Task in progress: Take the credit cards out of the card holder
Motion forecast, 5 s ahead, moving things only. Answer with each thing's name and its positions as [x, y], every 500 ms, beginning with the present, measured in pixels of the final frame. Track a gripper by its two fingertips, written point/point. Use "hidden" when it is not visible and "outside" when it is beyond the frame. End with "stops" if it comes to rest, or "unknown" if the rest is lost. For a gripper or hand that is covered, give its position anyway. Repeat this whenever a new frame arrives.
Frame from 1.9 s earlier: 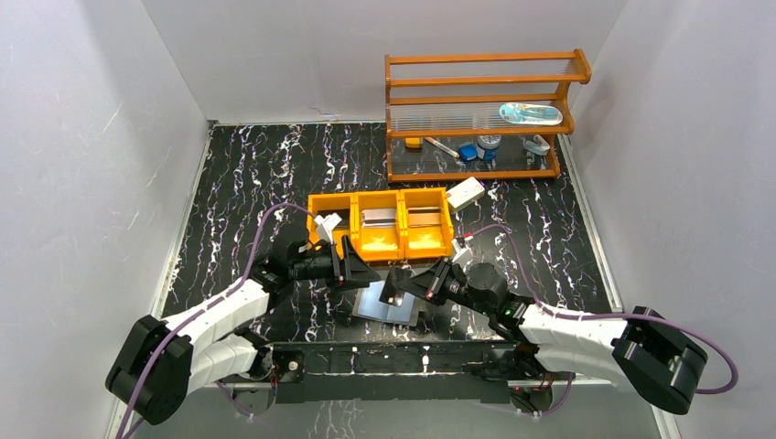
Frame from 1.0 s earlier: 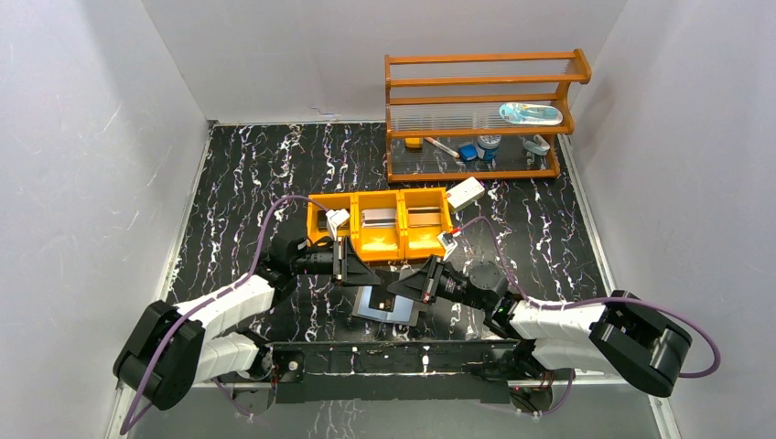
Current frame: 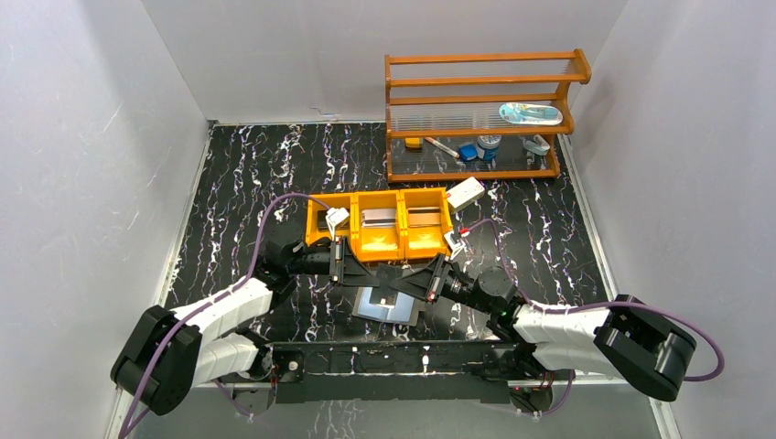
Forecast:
black credit card with chip: [384, 287] [383, 287] [382, 288] [377, 279] [356, 249] [344, 219] hidden hidden hidden hidden hidden
robot's left gripper: [380, 285]/[380, 285] [380, 287]/[380, 287] [380, 290]/[380, 290] [375, 278]/[375, 278] [353, 243]/[353, 243] [330, 215]/[330, 215] [332, 217]/[332, 217] [332, 214]/[332, 214] [333, 211]/[333, 211] [333, 214]/[334, 215] [333, 214]/[335, 221]
robot's right gripper: [392, 282]/[392, 282] [389, 283]/[389, 283] [389, 282]/[390, 284] [398, 274]/[402, 281] [410, 271]/[418, 282] [414, 274]/[423, 285] [418, 274]/[427, 286] [420, 275]/[429, 288] [424, 276]/[431, 289] stops

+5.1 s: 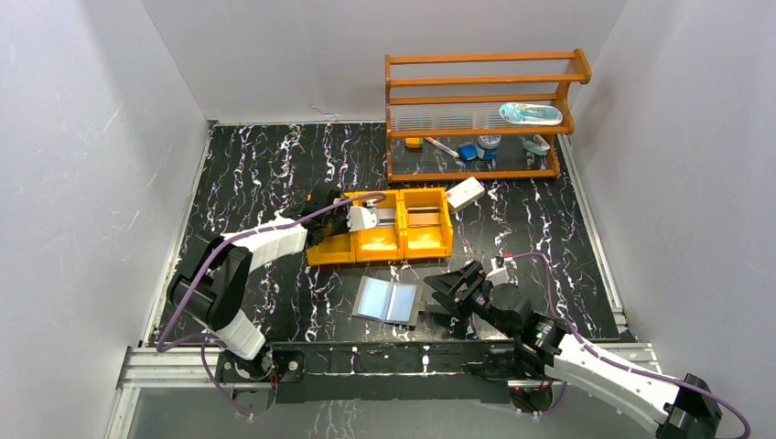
robot's left gripper: [334, 216]/[335, 221] [330, 199]/[338, 217] [318, 213]/[346, 234] [298, 250]/[330, 252] [296, 253]/[328, 254] [294, 255]/[327, 255] [296, 257]/[328, 257] [299, 258]/[331, 259] [315, 262]/[336, 264] [350, 280]/[361, 281] [362, 301]/[373, 303]
robot's right gripper: [426, 278]/[434, 293] [424, 281]/[434, 295] [403, 261]/[420, 271] [375, 280]/[401, 285] [363, 289]/[392, 293] [364, 295]/[391, 297] [366, 295]/[391, 298] [366, 295]/[386, 297] [377, 296]/[384, 297] [387, 298]/[397, 301] [393, 297]/[401, 299]

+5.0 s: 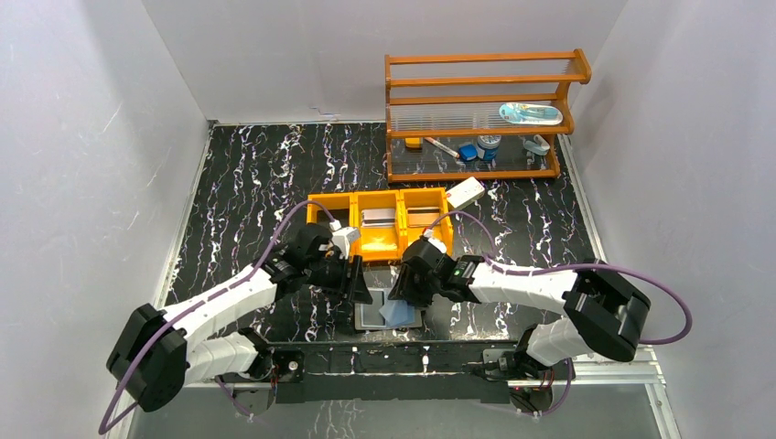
robot's left gripper: [362, 298]/[372, 300] [362, 300]/[373, 302] [362, 301]/[373, 303] [361, 299]/[372, 301] [360, 294]/[372, 296] [373, 290]/[381, 291] [377, 300]/[384, 301] [366, 317]/[374, 317] [368, 317]/[372, 317] [363, 299]/[372, 300] [373, 308]/[377, 308]
robot's right gripper: [390, 296]/[401, 300] [397, 292]/[409, 296] [410, 286]/[424, 292] [378, 276]/[390, 279] [391, 298]/[400, 302] [391, 300]/[398, 303] stops

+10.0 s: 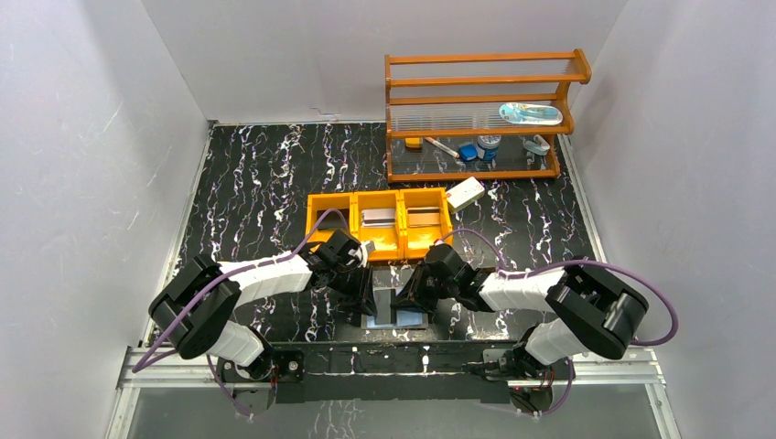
plain black credit card: [386, 307] [387, 307] [393, 306] [391, 306] [391, 304] [394, 300] [397, 296] [399, 292] [399, 291] [394, 287] [391, 285]
robot's left gripper: [373, 313]/[376, 313] [372, 313]/[376, 313] [370, 307]/[378, 308] [379, 304]/[388, 305] [376, 313]/[382, 313] [376, 313]/[382, 313] [375, 311]/[380, 311] [369, 308]/[380, 308] [362, 287]/[375, 283] [376, 286]/[383, 281] [382, 286]/[385, 282]
robot's right gripper: [393, 302]/[396, 305] [397, 302]/[398, 303] [402, 302]/[404, 303] [401, 303]/[403, 305] [396, 304]/[401, 308] [395, 306]/[396, 306] [403, 300]/[403, 300] [405, 291]/[405, 291] [404, 290]/[404, 290] [400, 285]/[400, 285] [397, 282]/[397, 282]

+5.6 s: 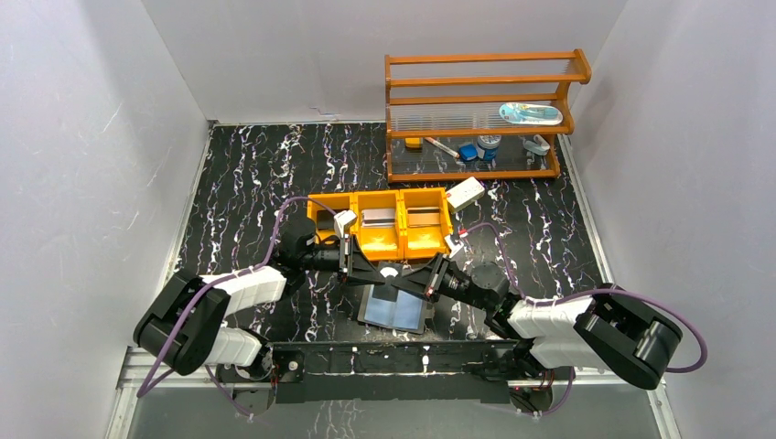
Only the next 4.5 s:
plain black credit card: [387, 283] [387, 281] [383, 279] [370, 270] [343, 252] hidden hidden hidden hidden hidden
robot's left gripper: [385, 282]/[385, 282] [385, 280]/[385, 280] [383, 282]/[383, 282] [367, 269]/[367, 269] [338, 247]/[338, 247] [330, 232]/[330, 232] [327, 228]/[327, 228] [331, 220]/[331, 220] stops
robot's right gripper: [394, 282]/[394, 282] [393, 280]/[394, 282] [396, 279]/[398, 284] [402, 279]/[406, 287] [404, 275]/[411, 288] [406, 274]/[414, 289] [412, 273]/[419, 287] [415, 272]/[422, 288] stops

